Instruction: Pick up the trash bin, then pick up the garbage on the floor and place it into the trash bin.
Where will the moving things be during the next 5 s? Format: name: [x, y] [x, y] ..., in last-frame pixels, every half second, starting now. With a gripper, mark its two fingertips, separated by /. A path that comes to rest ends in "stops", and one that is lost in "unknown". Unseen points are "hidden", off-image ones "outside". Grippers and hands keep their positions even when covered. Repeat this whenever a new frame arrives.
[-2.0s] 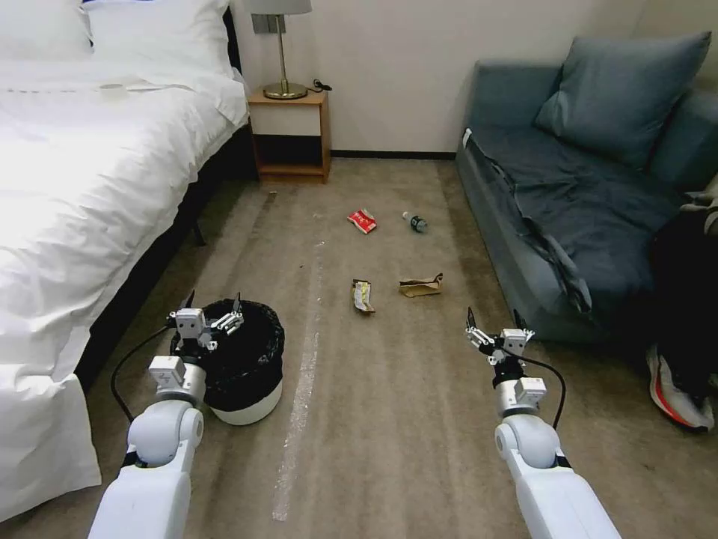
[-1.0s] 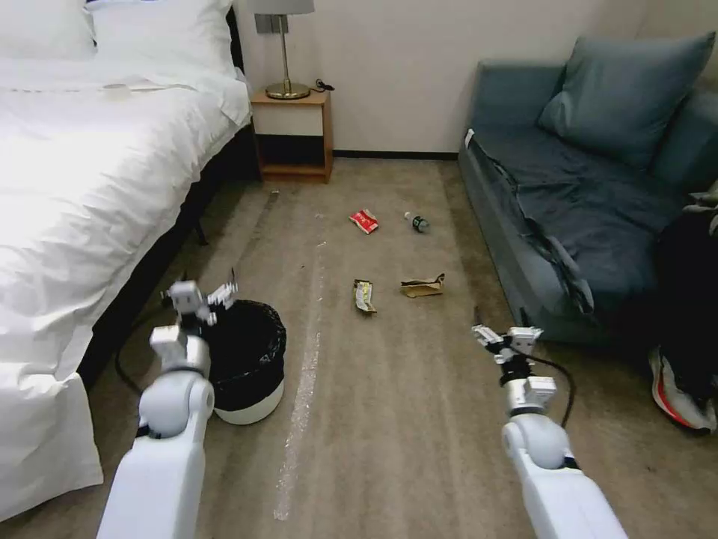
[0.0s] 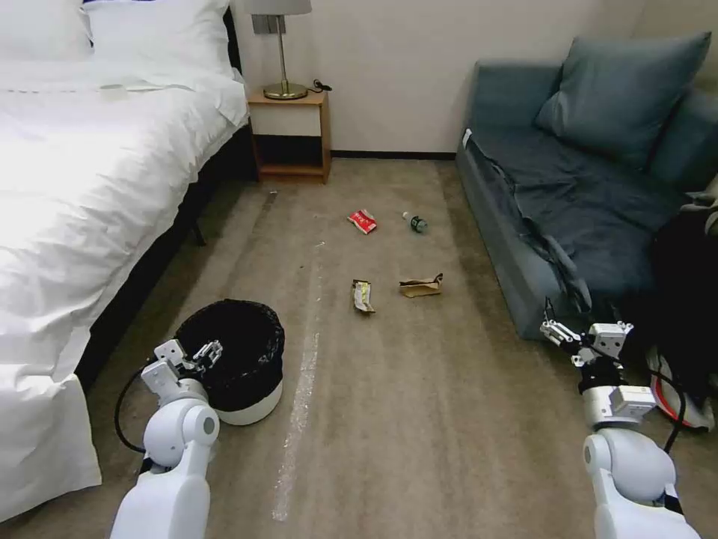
white trash bin with black liner: [231, 360] [229, 361] [228, 362] [230, 360] [230, 360] [236, 358] [240, 356] [231, 342] stops
robot's left gripper: [170, 363]/[213, 339] [166, 382]/[205, 352] [166, 342]/[207, 314] [138, 378]/[179, 345] [175, 374]/[205, 345] [197, 365]/[206, 358] [197, 367]/[198, 365] [178, 338]/[180, 336] [165, 335]/[168, 334] [173, 338]/[176, 338] [174, 334]/[177, 334]
robot's right gripper: [607, 301]/[549, 300] [597, 313]/[541, 312] [578, 317]/[524, 316] [574, 321]/[521, 320] [568, 316]/[515, 318] [561, 319]/[510, 322] [548, 316]/[498, 321] [556, 316]/[504, 318] [568, 307]/[512, 307] stops

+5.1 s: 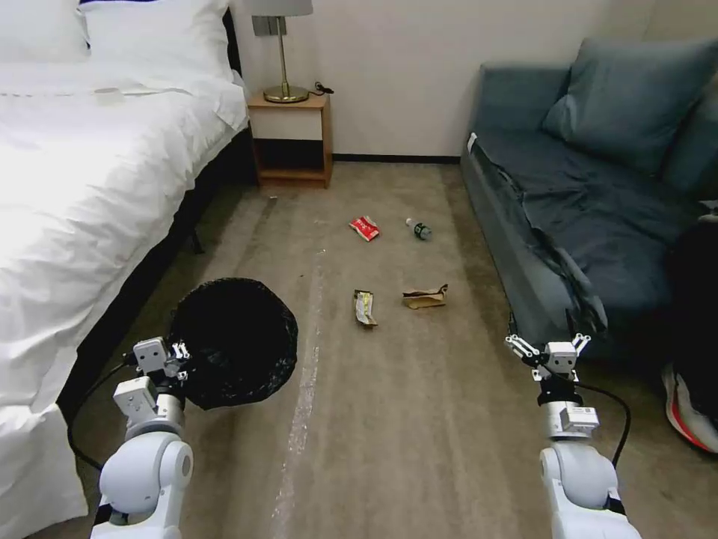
white trash bin with black liner: [233, 342] [233, 342] [234, 342] [236, 341] [237, 340] [239, 339] [245, 344] [262, 336] [269, 331] stops
crumpled brown paper bag: [425, 298] [426, 307] [430, 322] [436, 348] [443, 374] [450, 400] stops
yellow and silver snack wrapper: [365, 309] [363, 318] [365, 335] [366, 363] [368, 391] [370, 419] stops
plastic bottle with green label: [420, 229] [420, 235] [422, 244] [427, 259] [432, 274] [438, 290] stops
robot's left gripper: [174, 334]/[177, 333] [175, 334]/[178, 333] [176, 334]/[179, 333] [176, 333]/[179, 332] [179, 331]/[181, 331] [182, 331]/[185, 330] [191, 337]/[194, 336] [225, 326]/[227, 325] [215, 321]/[217, 321] stops
robot's right gripper: [568, 312]/[512, 313] [568, 312]/[513, 313] [570, 312]/[515, 313] [567, 316]/[513, 317] [563, 317]/[510, 318] [558, 318]/[505, 321] [518, 314]/[474, 333] [524, 342]/[493, 370] [489, 357]/[465, 388] [470, 380]/[453, 413] [457, 377]/[444, 411]

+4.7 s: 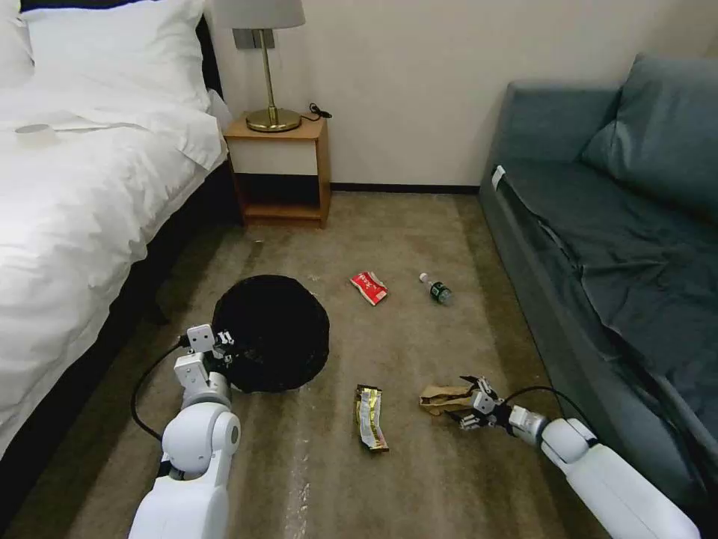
white trash bin with black liner: [270, 334] [269, 330] [267, 328] [267, 327] [268, 329] [272, 330] [278, 328] [284, 326] [283, 327] [260, 322] [264, 325]
crumpled brown paper bag: [450, 400] [450, 400] [450, 399] [450, 395] [431, 346] [385, 292] [311, 266] [274, 287] [280, 355] [260, 351] [263, 354]
robot's left gripper: [218, 324]/[220, 324] [215, 323]/[217, 322] [215, 320]/[217, 319] [214, 320]/[216, 319] [212, 323]/[215, 322] [218, 324]/[220, 324] [228, 323]/[230, 322] [233, 320]/[235, 319] [231, 320]/[233, 319] [207, 318]/[209, 317] [212, 319]/[214, 319]
robot's right gripper: [463, 378]/[447, 412] [446, 378]/[435, 412] [446, 391]/[439, 410] [449, 400]/[449, 400] [444, 382]/[444, 382] [391, 278]/[391, 279] [304, 262]/[303, 262] [284, 289]/[277, 293] [302, 277]/[272, 294] [388, 303]/[349, 306] [377, 378]/[339, 383]

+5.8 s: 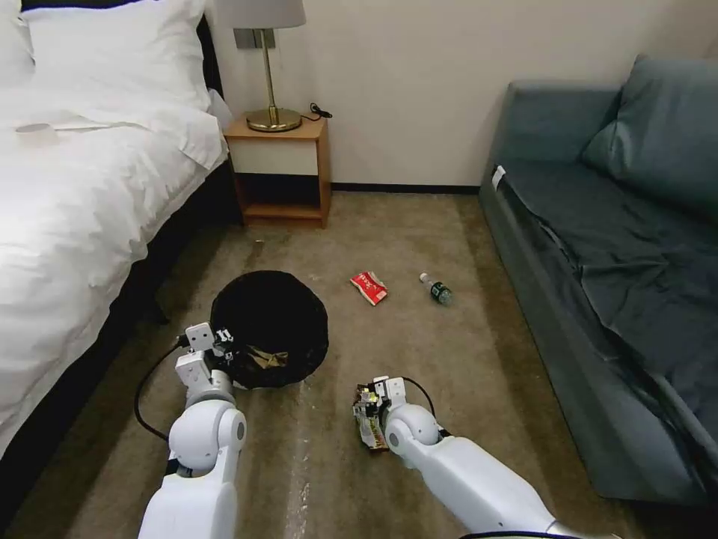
white trash bin with black liner: [269, 329] [274, 330] [277, 329] [276, 329] [277, 330] [278, 330] [281, 329] [288, 327] [289, 327] [285, 327] [283, 326]
crumpled brown paper bag: [267, 357] [270, 358] [273, 357] [273, 357] [274, 358] [274, 358] [278, 357] stops
yellow and silver snack wrapper: [370, 419] [369, 418] [367, 417] [365, 393] [357, 338] [349, 283] [327, 263] [302, 300] [301, 328] stops
robot's left gripper: [216, 323]/[218, 322] [219, 325]/[222, 324] [224, 324]/[226, 323] [223, 323]/[226, 322] [224, 322]/[226, 321] [226, 321]/[228, 320] [231, 321]/[234, 320] [238, 320]/[240, 320] [239, 321]/[241, 320] [235, 319]/[237, 319] [231, 316]/[233, 316]
robot's right gripper: [392, 397]/[357, 403] [393, 407]/[358, 414] [390, 414]/[364, 420] [382, 414]/[373, 417] [380, 411]/[380, 411] [379, 307]/[379, 307] [318, 266]/[318, 266] [313, 290]/[308, 292] [325, 285]/[298, 292] [457, 265]/[411, 265] [544, 293]/[491, 289]

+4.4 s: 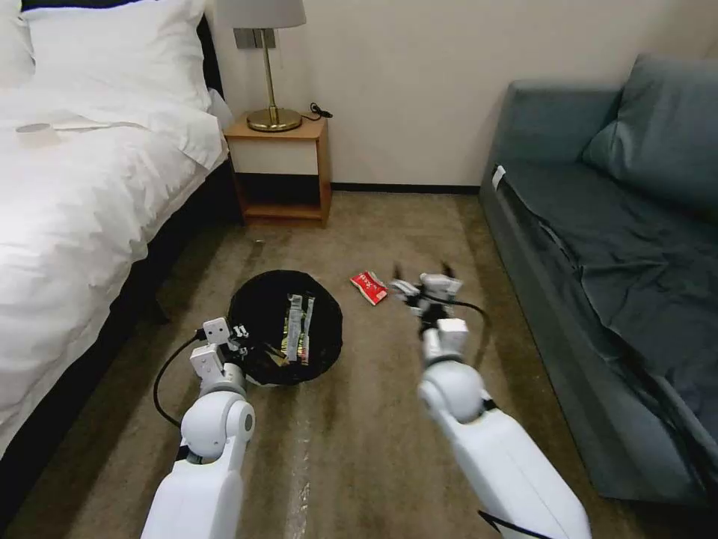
plastic bottle with green label: [438, 290] [438, 290] [438, 290] [438, 292] [441, 300] [444, 310] [447, 321] [450, 331] [453, 341] [455, 353] [458, 364]
robot's right gripper: [425, 258]/[380, 260] [537, 289]/[486, 284] [548, 301]/[495, 297] [539, 298]/[487, 296] [525, 307]/[475, 307] [519, 309]/[470, 309] [517, 312]/[468, 313] [519, 310]/[470, 311] [526, 304]/[477, 305] stops

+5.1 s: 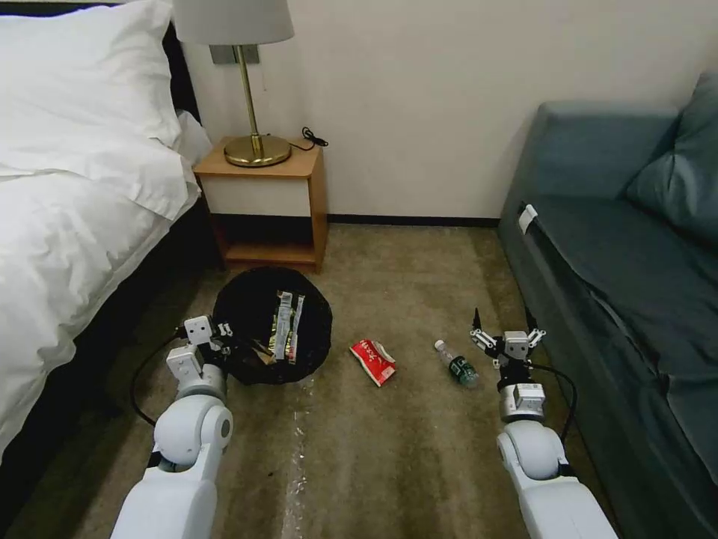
white trash bin with black liner: [271, 326] [271, 326] [271, 327] [269, 330] [271, 333] [275, 336] [271, 338] [266, 341] stops
crumpled brown paper bag: [268, 351] [268, 351] [267, 353] [266, 357] [268, 360] [272, 363] [267, 364] [264, 368] stops
yellow and silver snack wrapper: [286, 327] [286, 327] [285, 328] [283, 332] [285, 335] [288, 338] [283, 340] [279, 342] stops
plastic bottle with green label: [459, 366] [462, 377] [466, 388] [468, 396] [468, 396] [468, 396] [468, 397] [467, 398] [466, 398] [463, 389] [459, 375]
robot's left gripper: [220, 316]/[222, 315] [219, 317]/[222, 317] [219, 318]/[221, 318] [216, 321]/[218, 320] [219, 326]/[221, 325] [224, 327]/[226, 327] [216, 331]/[219, 330] [213, 334]/[215, 333] [209, 336]/[212, 335] [209, 334]/[211, 333] [217, 335]/[219, 334]
robot's right gripper: [526, 311]/[477, 311] [523, 314]/[475, 315] [523, 314]/[475, 316] [507, 310]/[461, 324] [488, 343]/[455, 363] [487, 373]/[459, 396] [493, 386]/[468, 410] [489, 395]/[465, 417] [477, 401]/[462, 415] [476, 405]/[468, 411] [437, 345]/[428, 351]

